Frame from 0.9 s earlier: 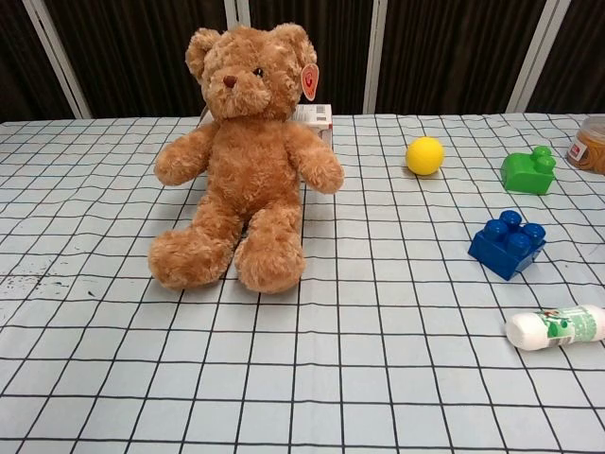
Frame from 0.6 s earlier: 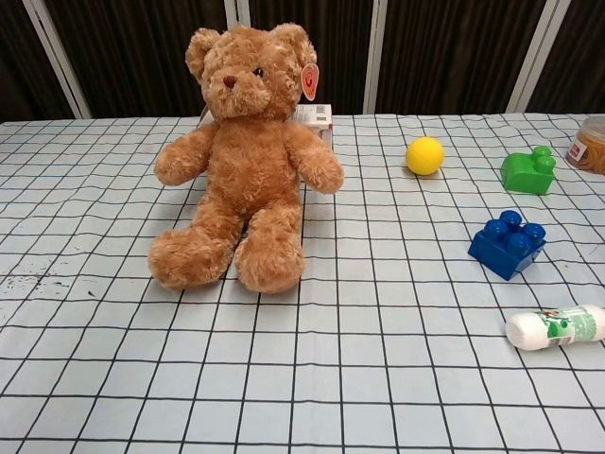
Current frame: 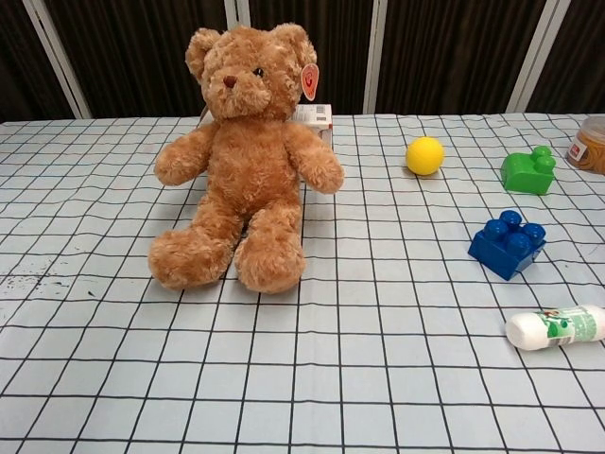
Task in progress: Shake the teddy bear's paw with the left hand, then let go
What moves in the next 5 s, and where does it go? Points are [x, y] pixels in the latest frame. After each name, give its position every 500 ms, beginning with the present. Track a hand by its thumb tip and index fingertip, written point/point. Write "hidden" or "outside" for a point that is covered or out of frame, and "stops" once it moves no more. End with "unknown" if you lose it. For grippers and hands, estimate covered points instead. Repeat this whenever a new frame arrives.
left robot hand: outside [106, 185]/[116, 128] [185, 163]/[180, 123] [187, 162]/[182, 133] [186, 165]/[179, 141] [186, 163]/[178, 142] [185, 166]/[177, 145] [194, 163]/[185, 141] [190, 179]/[180, 158] [192, 179]/[182, 156] [193, 170]/[181, 137]

